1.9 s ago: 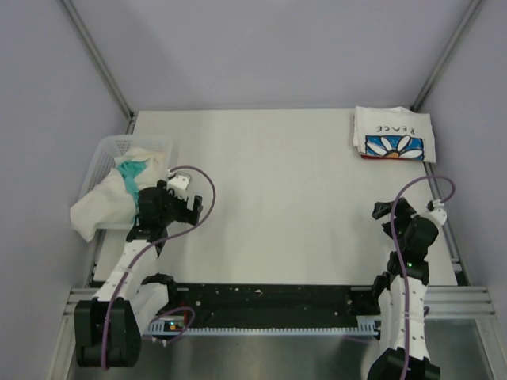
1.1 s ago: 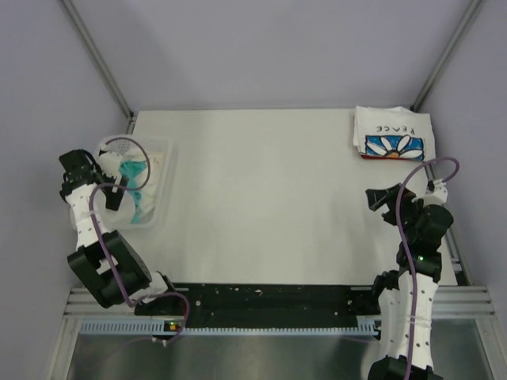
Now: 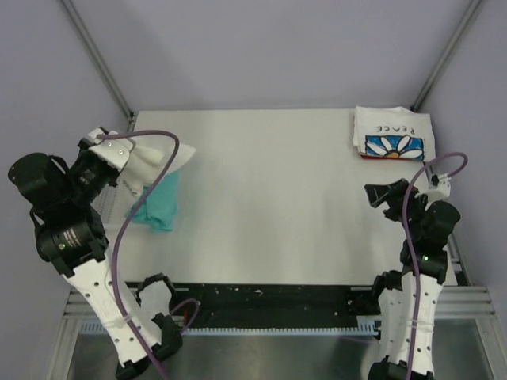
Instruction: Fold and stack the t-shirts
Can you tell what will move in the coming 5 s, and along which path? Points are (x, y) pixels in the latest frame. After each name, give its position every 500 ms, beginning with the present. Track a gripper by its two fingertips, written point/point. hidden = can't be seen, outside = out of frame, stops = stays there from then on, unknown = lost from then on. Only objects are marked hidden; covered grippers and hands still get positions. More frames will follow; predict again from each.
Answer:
white t-shirt with floral print: (147, 168) (203, 197) (230, 227) (245, 254) (244, 255) (245, 241) (258, 216) (288, 210) (297, 209) (289, 212) (285, 214)
teal t-shirt: (157, 203) (178, 226) (193, 246) (189, 249) (183, 245) (186, 244) (199, 242) (207, 237) (132, 156) (31, 143) (133, 194)
robot's left gripper: (125, 137)/(125, 137) (242, 159)/(242, 159) (289, 244)/(289, 244) (275, 211)/(269, 244) (156, 178)/(179, 194) (141, 187)/(165, 199) (160, 189)/(180, 205) (196, 215)/(209, 232) (164, 170)/(164, 170) (56, 144)/(56, 144) (93, 172)/(119, 187)
robot's right gripper: (367, 185)/(386, 195) (363, 181)/(380, 190) (357, 188)/(373, 194) (314, 207)/(332, 208) (247, 243)/(267, 226) (249, 234)/(250, 234) (290, 140)/(291, 139) (325, 164)/(326, 164) (329, 171)/(329, 171) (306, 181)/(307, 180) (291, 186)/(292, 185)

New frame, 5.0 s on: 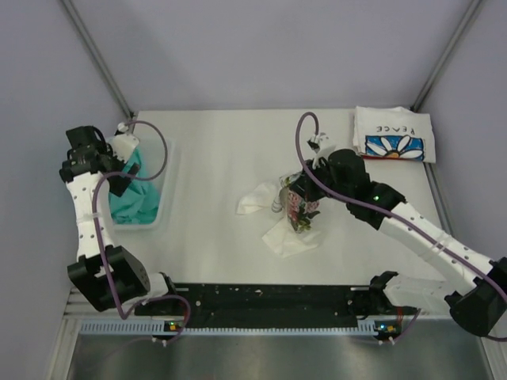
white t-shirt with floral print: (285, 214) (259, 196) (257, 195) (259, 194) (256, 191) (241, 180) (252, 189) (268, 215) (269, 218) (284, 216) (301, 187)
robot's left gripper: (93, 171)/(120, 187) (127, 163)/(151, 181) (223, 209)/(227, 231) (228, 227)/(228, 227) (232, 213)/(232, 213) (194, 153)/(194, 153) (160, 154)/(160, 154) (188, 144)/(200, 158) (225, 230)/(226, 256) (232, 232)/(232, 232) (192, 159)/(192, 159)
robot's right gripper: (291, 186)/(291, 185) (273, 126)/(293, 126) (298, 195)/(314, 195) (305, 189)/(312, 189) (294, 188)/(302, 189) (306, 162)/(307, 162) (342, 154)/(343, 154) (326, 157)/(326, 157) (332, 171)/(332, 171) (340, 173)/(341, 173) (398, 132)/(398, 132)

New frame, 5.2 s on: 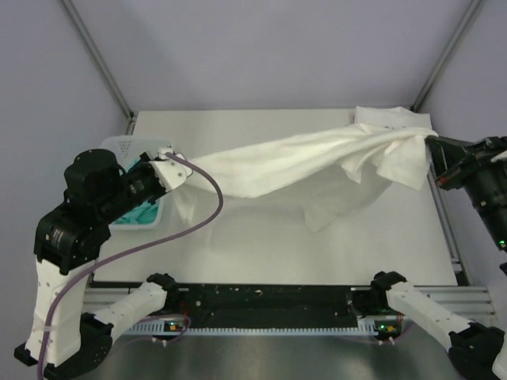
white t-shirt with floral print: (305, 173) (317, 212) (278, 215) (269, 200) (269, 198) (269, 198) (269, 198) (270, 193) (274, 179) (280, 197) (269, 170)
robot's left gripper: (178, 163)/(178, 163) (173, 188)/(173, 188) (209, 155)/(209, 155) (207, 134)/(217, 145) (197, 132)/(206, 151) (180, 205)/(183, 224) (183, 215)/(182, 238) (185, 223)/(185, 223) (176, 171)/(176, 171) (136, 132)/(136, 132) (149, 90)/(149, 90)
robot's right gripper: (430, 133)/(431, 133) (458, 152)/(459, 152) (354, 115)/(355, 115) (329, 124)/(335, 125) (342, 165)/(365, 167) (326, 240)/(351, 247) (336, 268)/(349, 272) (342, 241)/(342, 241) (368, 186)/(369, 186) (430, 165)/(430, 165) (392, 75)/(392, 75)

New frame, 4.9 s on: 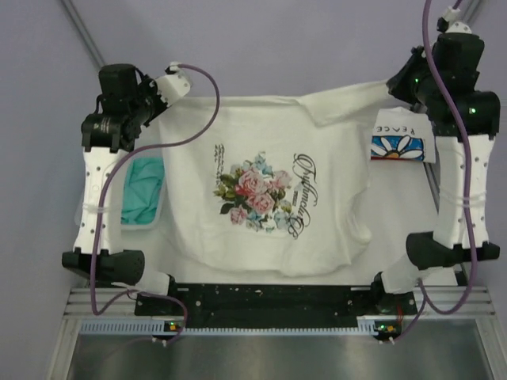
white t-shirt with floral print: (268, 180) (273, 103) (287, 154) (280, 185) (279, 187) (281, 179) (284, 167) (284, 166) (284, 168) (285, 175) (284, 169)
robot's left gripper: (149, 100)/(149, 100) (146, 63)/(146, 63) (181, 172)/(181, 173) (187, 249)/(186, 261) (191, 251)/(190, 268) (188, 237)/(188, 237) (188, 184)/(188, 184) (189, 184)/(189, 184) (186, 184)/(186, 184) (184, 206)/(184, 206) (188, 191)/(188, 191)
robot's right gripper: (392, 81)/(393, 81) (421, 60)/(422, 60) (387, 195)/(387, 195) (369, 219)/(369, 219) (370, 215)/(371, 215) (374, 200)/(375, 200) (372, 146)/(372, 146) (366, 151)/(366, 151) (382, 173)/(383, 173) (379, 222)/(380, 222) (378, 183)/(378, 184)

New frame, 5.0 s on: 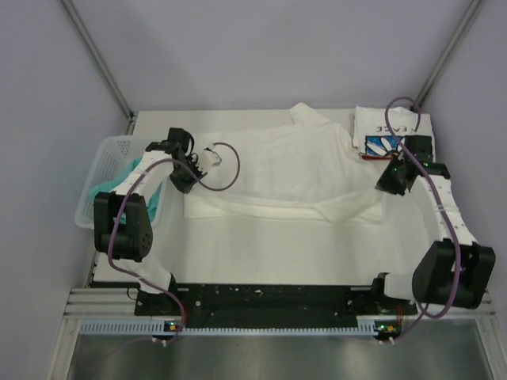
white t-shirt with floral print: (284, 169) (284, 166) (284, 166) (284, 166) (284, 166) (282, 174) (277, 198) (276, 201) stops
robot's left gripper: (188, 191)/(188, 191) (189, 187)/(189, 187) (188, 185)/(188, 186) (189, 166)/(193, 172) (195, 203)/(198, 214) (193, 207)/(193, 207) (178, 229)/(178, 229) (184, 205)/(187, 213) (246, 223)/(246, 226) (248, 224)/(248, 227) (266, 214)/(265, 218)
robot's right gripper: (378, 187)/(379, 187) (375, 157)/(375, 157) (372, 156)/(372, 157) (370, 150)/(387, 159) (370, 196)/(383, 206) (380, 208)/(381, 209) (378, 234)/(379, 236) (389, 217)/(391, 220) (357, 229)/(358, 229) (348, 208)/(349, 208) (331, 175)/(332, 175)

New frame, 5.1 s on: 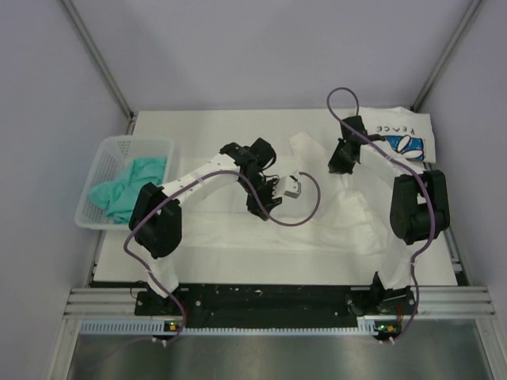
robot's left gripper: (267, 215)/(267, 219) (273, 223)/(273, 227) (235, 207)/(235, 212) (213, 198)/(214, 203) (186, 226)/(189, 232) (183, 229)/(185, 234) (182, 229)/(185, 234) (182, 229)/(185, 234) (182, 228)/(184, 234) (179, 228)/(182, 234) (180, 224)/(183, 234)
robot's right gripper: (331, 171)/(331, 171) (354, 197)/(355, 197) (323, 197)/(324, 197) (317, 165)/(317, 165) (353, 167)/(361, 167) (361, 187)/(370, 190) (358, 182)/(370, 187) (363, 192)/(363, 192) (370, 174)/(372, 174) (389, 166)/(393, 166) (380, 190)/(396, 203)

